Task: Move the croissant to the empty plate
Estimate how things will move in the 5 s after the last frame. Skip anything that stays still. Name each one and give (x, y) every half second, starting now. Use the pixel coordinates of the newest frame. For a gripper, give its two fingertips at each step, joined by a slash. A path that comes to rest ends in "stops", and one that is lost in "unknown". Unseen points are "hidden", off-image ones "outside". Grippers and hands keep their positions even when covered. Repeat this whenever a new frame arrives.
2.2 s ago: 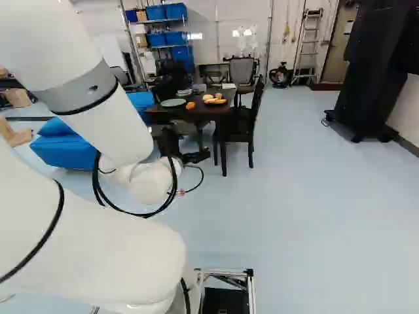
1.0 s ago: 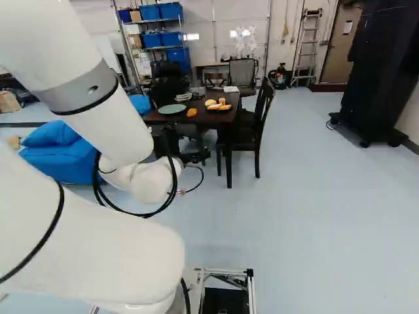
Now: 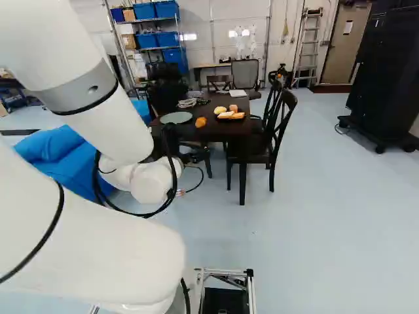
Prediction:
golden croissant: (201, 122) (199, 130) (204, 139) (206, 144) stops
black gripper with red fingertips: (172, 149)/(208, 149) (172, 149)/(208, 149) (172, 149)/(208, 149) (172, 149)/(208, 149) (172, 149)/(208, 149) (174, 143)/(209, 143) (177, 138)/(212, 138) (180, 135)/(214, 135) stops

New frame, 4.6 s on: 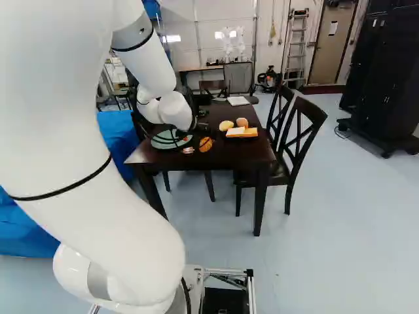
black gripper with red fingertips: (182, 135)/(215, 136) (182, 137)/(214, 137) (182, 139)/(213, 139) (184, 141)/(213, 140) (188, 140)/(215, 140) (191, 140)/(217, 141) (192, 143)/(217, 143) (193, 144)/(216, 145) (195, 144)/(214, 145) (198, 144)/(211, 145) (199, 143)/(209, 143)

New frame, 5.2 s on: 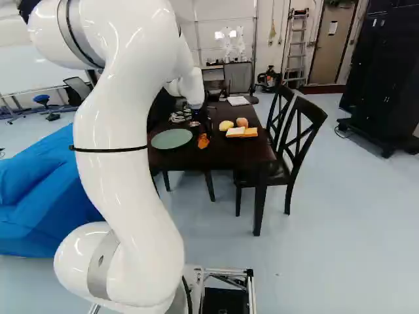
golden croissant: (204, 141) (203, 135) (196, 133) (187, 132) (178, 130) (173, 130) (170, 131) (170, 134) (171, 136) stops
black gripper with red fingertips: (198, 141)/(209, 141) (198, 136)/(208, 136) (191, 134)/(201, 134) (182, 133)/(192, 132) (174, 132)/(184, 131) (168, 132)/(178, 130) (165, 133)/(175, 132) (165, 135)/(176, 134) (165, 136)/(177, 135) (161, 136)/(182, 135) (158, 135)/(184, 133)

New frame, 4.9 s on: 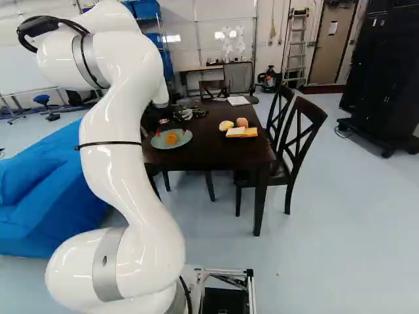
black gripper with red fingertips: (158, 136)/(184, 134) (158, 133)/(184, 131) (160, 130)/(187, 127) (163, 129)/(191, 127) (165, 129)/(194, 127) (166, 130)/(195, 129) (168, 131)/(196, 130) (169, 133)/(199, 132) (170, 135)/(201, 135) (171, 137)/(204, 137) (172, 140)/(206, 140)

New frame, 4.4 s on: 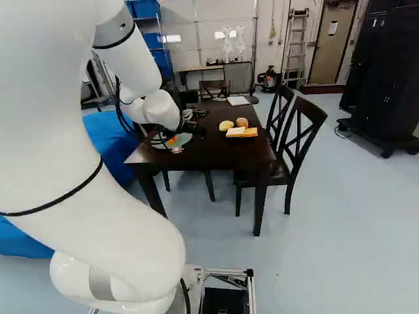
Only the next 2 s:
black gripper with red fingertips: (171, 137)/(204, 137) (172, 140)/(205, 140) (172, 143)/(207, 143) (173, 146)/(208, 146) (172, 149)/(208, 149)

